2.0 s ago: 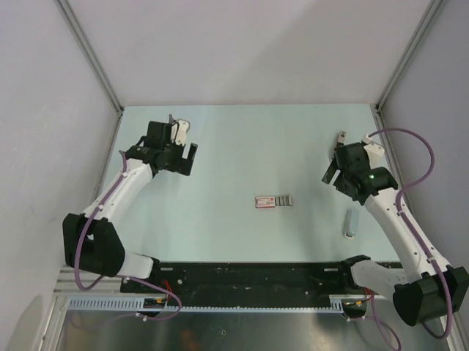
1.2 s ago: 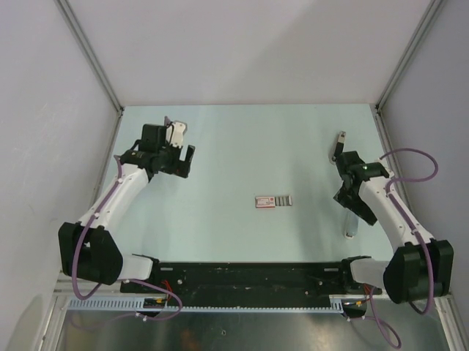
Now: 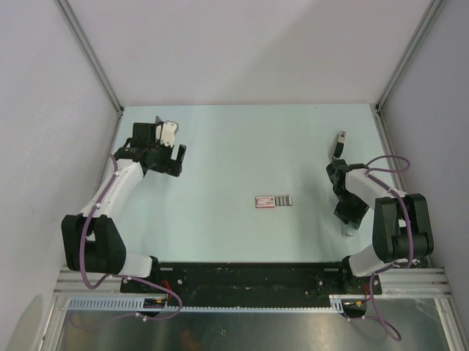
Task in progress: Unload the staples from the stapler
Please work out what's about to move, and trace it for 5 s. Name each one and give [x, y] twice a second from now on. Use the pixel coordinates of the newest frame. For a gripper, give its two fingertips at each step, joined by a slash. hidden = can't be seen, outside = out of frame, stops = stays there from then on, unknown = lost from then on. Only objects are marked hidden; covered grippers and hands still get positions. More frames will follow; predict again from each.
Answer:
light blue stapler: [351, 222] [336, 214] [262, 191] [204, 199] [194, 200] [185, 208] [189, 204] [193, 200] hidden hidden [193, 196]
robot's left gripper: [157, 163]/[180, 170] [156, 163]/[179, 170] [149, 163]/[173, 170] [124, 181]/[149, 180] [132, 185]/[155, 186] [133, 187]/[156, 188] [134, 187]/[156, 188] [138, 182]/[158, 182] stops
robot's right gripper: [347, 223]/[357, 227] [335, 216]/[344, 219] [263, 190]/[271, 191] [205, 200]/[212, 198] [193, 201]/[202, 198] [188, 209]/[196, 206] [189, 203]/[196, 201] [197, 203]/[207, 199] [193, 212]/[208, 205] [195, 208]/[203, 205] [193, 202]/[201, 200]

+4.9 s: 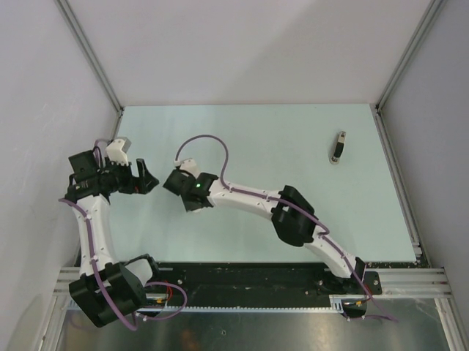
light blue stapler: [193, 199] [188, 173] [183, 175] [180, 179] [181, 181] [181, 187] [182, 193] [185, 194] [194, 185] hidden hidden
robot's left gripper: [137, 179]/[157, 181] [165, 185]/[181, 195] [171, 189]/[183, 198] [174, 194]/[178, 197] [171, 193]/[171, 193] [160, 191]/[160, 191] [158, 189]/[158, 189] [162, 186]/[162, 186] [178, 192]/[189, 210] [142, 156]/[164, 165] [146, 162]/[168, 169]
robot's right gripper: [193, 204]/[200, 201] [187, 182]/[194, 183] [182, 184]/[188, 186] [178, 191]/[185, 193] [177, 196]/[184, 198] [178, 204]/[184, 203] [180, 211]/[186, 209] [181, 212]/[188, 210] [191, 196]/[198, 194] [205, 213]/[213, 211] [200, 228]/[206, 225]

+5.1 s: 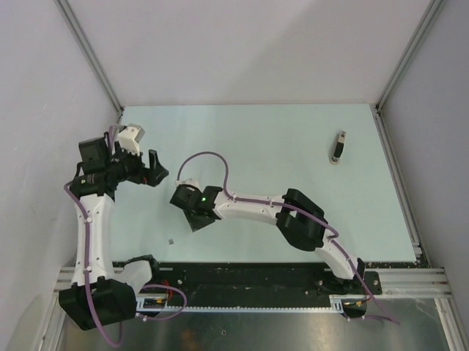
black and beige stapler: [338, 147] [338, 147] [338, 147] [338, 147] [338, 147] [337, 147] [336, 147] [320, 146] [254, 156] [212, 170] [206, 170]
robot's left gripper: [146, 165]/[167, 171] [146, 169]/[168, 174] [149, 169]/[171, 174] [165, 168]/[186, 178] [161, 167]/[183, 177] [159, 169]/[181, 179] [161, 171]/[182, 180] [161, 170]/[182, 181] [165, 173]/[185, 184] [186, 185]/[202, 191] [196, 185]/[210, 190]
robot's right gripper: [197, 228]/[204, 224] [187, 226]/[202, 219] [212, 177]/[230, 173] [308, 148]/[332, 156] [329, 149]/[348, 157] [332, 147]/[344, 152] [333, 148]/[341, 151] [319, 150]/[325, 153] [254, 157]/[261, 158] [211, 175]/[217, 176] [207, 174]/[214, 176]

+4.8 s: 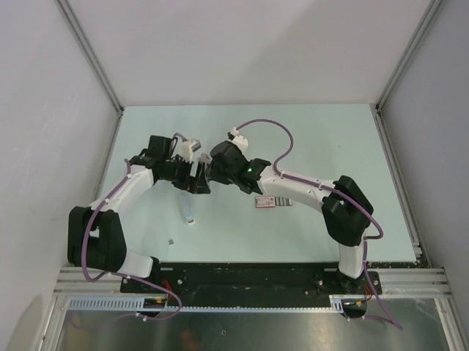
black and beige stapler: [206, 169] [207, 173] [211, 173] [214, 173] [223, 179] [226, 186] [225, 188] [223, 186] [217, 172] hidden [215, 167]
robot's left gripper: [195, 186]/[210, 191] [203, 187]/[207, 189] [204, 187]/[206, 188] [195, 184]/[196, 184] [194, 173]/[195, 174] [193, 168]/[193, 168] [197, 166]/[197, 166] [180, 150]/[181, 150] [167, 158]/[168, 159] [164, 162]/[175, 169] [171, 163]/[187, 178]
robot's right gripper: [207, 172]/[214, 174] [209, 179]/[216, 181] [212, 180]/[218, 183] [215, 180]/[221, 182] [229, 193]/[235, 194] [238, 209]/[244, 208] [239, 208]/[245, 207] [228, 186]/[234, 185] [217, 165]/[224, 164] [212, 166]/[219, 163] [211, 172]/[232, 166]

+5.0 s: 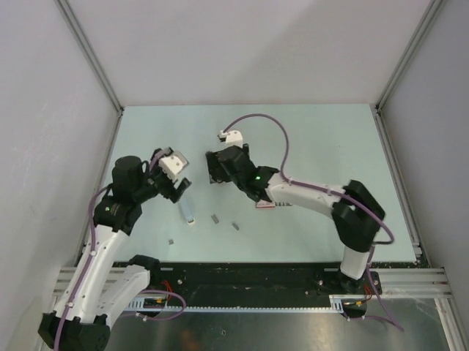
grey staple strip: [215, 219] [215, 219] hidden hidden hidden hidden hidden hidden [243, 150] [246, 153] [250, 158]
robot's left gripper: [176, 164]/[191, 182] [215, 195]/[214, 221] [220, 204]/[212, 227] [223, 205]/[212, 225] [223, 211]/[214, 226] [222, 215]/[215, 227] [221, 217]/[220, 219] [225, 213]/[224, 214] [242, 140]/[242, 141] [250, 146]/[250, 147] [254, 152]/[254, 152]
robot's right gripper: [212, 170]/[235, 164] [252, 198]/[271, 196] [266, 198]/[274, 199] [267, 197]/[275, 198] [268, 197]/[274, 198] [270, 198]/[274, 198] [270, 198]/[273, 198] [270, 196]/[273, 196] [268, 181]/[274, 180] [252, 175]/[259, 170] [250, 168]/[257, 161]

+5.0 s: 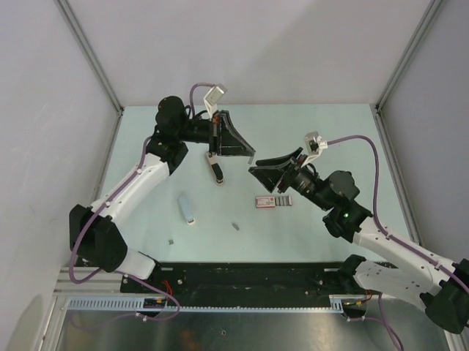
robot's left gripper: [254, 152]/[254, 152] [255, 156]/[254, 156] [255, 155]/[254, 157] [241, 138]/[251, 145] [235, 160]/[247, 172] [233, 167]/[244, 180] stops
robot's right gripper: [250, 167]/[256, 161] [249, 164]/[254, 160] [250, 163]/[251, 162] [260, 176]/[262, 175] [276, 203]/[278, 203] [275, 199]/[277, 199] [278, 201]/[280, 201] stops

